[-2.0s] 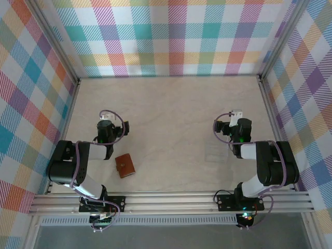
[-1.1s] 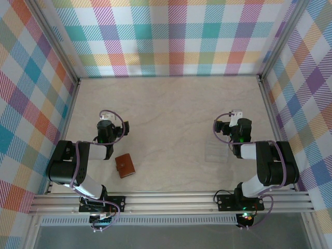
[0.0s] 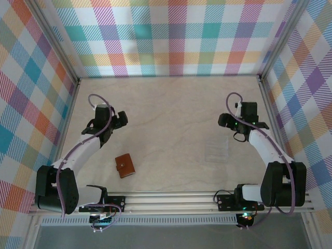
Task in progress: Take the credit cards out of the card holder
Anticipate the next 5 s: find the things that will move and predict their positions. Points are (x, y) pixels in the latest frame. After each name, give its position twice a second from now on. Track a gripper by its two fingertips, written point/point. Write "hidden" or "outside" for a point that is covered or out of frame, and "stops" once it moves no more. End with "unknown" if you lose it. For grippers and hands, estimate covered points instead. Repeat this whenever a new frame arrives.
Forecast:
brown leather card holder: (125, 165) (125, 165) (125, 165) (125, 165) (125, 165) (125, 165) (125, 165) (125, 165) (131, 163) (140, 159) (155, 154)
clear acrylic card stand: (216, 149) (216, 149) (216, 149) (216, 148) (202, 131) (189, 121) (184, 121) (179, 120) stops
robot's left gripper: (106, 119)/(124, 115) (114, 129)/(131, 124) (113, 130)/(130, 125) (113, 131)/(130, 126) (112, 139)/(130, 133) (113, 152)/(130, 145) (114, 161)/(131, 154) (117, 162)/(134, 155) (119, 164)/(134, 158) (128, 160)/(141, 157) (152, 151)/(165, 151)
robot's right gripper: (224, 118)/(238, 121) (227, 133)/(233, 135) (227, 138)/(231, 139) (228, 138)/(229, 139) (218, 126)/(219, 126) (188, 108)/(189, 108) (187, 109)/(188, 109) (185, 110)/(189, 110) (185, 105)/(191, 105) (188, 103)/(195, 103) (199, 111)/(205, 111)

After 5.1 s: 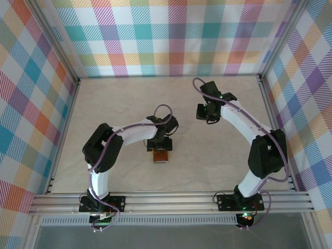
brown leather card holder: (160, 152) (162, 151) (162, 151) (162, 151) (162, 151) (161, 151) (160, 151) (161, 151) (163, 152) (167, 155) (167, 155)
robot's left gripper: (156, 149)/(169, 150) (156, 148)/(172, 151) (151, 150)/(163, 150) (154, 151)/(162, 150) (156, 152)/(162, 151) (155, 148)/(162, 149) (157, 149)/(163, 150) (158, 148)/(160, 149) (154, 147)/(156, 147) (154, 154)/(155, 154) (153, 154)/(155, 154)
robot's right gripper: (201, 114)/(207, 114) (197, 127)/(202, 128) (176, 140)/(181, 141) (168, 145)/(174, 147) (166, 144)/(169, 146) (166, 144)/(167, 145) (166, 144)/(167, 144) (166, 144)/(167, 144) (170, 142)/(171, 142) (173, 144)/(183, 144) (160, 146)/(176, 145)

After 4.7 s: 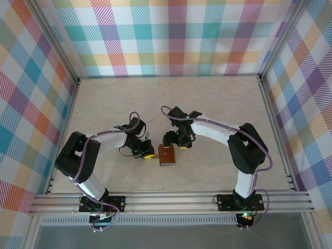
robot's left gripper: (153, 154)/(155, 154) (154, 155)/(155, 154) (154, 155)/(155, 154) (153, 155)/(154, 154) (151, 154)/(152, 154) (151, 154)/(152, 154) (152, 155)/(153, 154) (151, 155)/(152, 154) (151, 145)/(158, 144) (159, 152)/(163, 151) (159, 154)/(162, 154)
robot's right gripper: (167, 144)/(181, 144) (160, 148)/(176, 147) (160, 149)/(176, 148) (163, 145)/(179, 144) (163, 146)/(179, 145) (158, 151)/(174, 150) (159, 150)/(175, 149) (167, 145)/(178, 144) (175, 146)/(175, 146) (174, 147)/(174, 147) (176, 149)/(176, 149)

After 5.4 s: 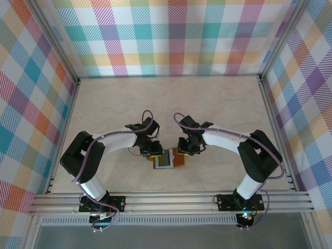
black credit card: (164, 158) (164, 158) (164, 158) (164, 158) (166, 157) (170, 156) stops
robot's left gripper: (159, 154)/(162, 154) (159, 154)/(163, 154) (159, 154)/(163, 154) (156, 154)/(161, 153) (159, 154)/(163, 153) (162, 150)/(167, 149) (162, 154)/(168, 153) (161, 157)/(166, 157) stops
robot's right gripper: (181, 150)/(184, 150) (183, 151)/(193, 151) (173, 144)/(180, 145) (173, 154)/(176, 154) (176, 155)/(178, 155) (179, 151)/(180, 151) (179, 156)/(181, 156) (176, 153)/(180, 154) (173, 152)/(177, 153) (174, 153)/(176, 154) (177, 152)/(179, 153)

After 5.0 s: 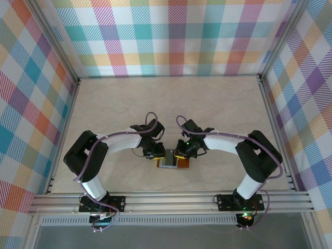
brown leather card holder: (173, 158) (173, 158) (172, 158) (168, 157) (163, 155) (161, 155) stops
black credit card: (171, 158) (170, 158) (169, 157) (165, 155) (161, 153) (159, 153) (158, 154) (160, 154) (162, 154) (164, 153) (168, 144)
robot's left gripper: (161, 157)/(165, 156) (161, 154)/(166, 154) (161, 156)/(164, 155) (152, 154)/(154, 153) (149, 153)/(153, 152) stops
robot's right gripper: (177, 152)/(179, 153) (174, 151)/(178, 153) (173, 153)/(175, 153) (168, 148)/(168, 148) (166, 147)/(166, 148) (160, 147)/(161, 147) (163, 149)/(163, 149) (164, 150)/(166, 151) (163, 150)/(165, 151) (167, 150)/(168, 150) (172, 146)/(172, 146)

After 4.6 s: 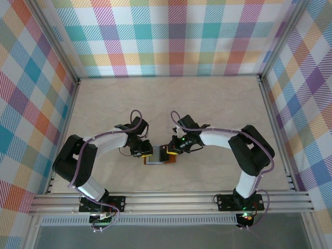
black credit card: (164, 153) (168, 142) (172, 131) (174, 123) (176, 121) (177, 125) (176, 124) (176, 123) (175, 122) (175, 123) (177, 125)
robot's left gripper: (149, 153)/(152, 153) (148, 152)/(153, 152) (148, 147)/(153, 146) (141, 143)/(147, 142) (137, 147)/(144, 145) stops
robot's right gripper: (169, 149)/(169, 149) (172, 144)/(173, 144) (175, 130)/(175, 129) (178, 114)/(178, 113) (178, 117)/(178, 117) (179, 122)/(179, 121) (179, 121)/(179, 121) (178, 119)/(178, 119) (177, 116)/(177, 116) (179, 119)/(179, 118) (180, 121)/(180, 120)

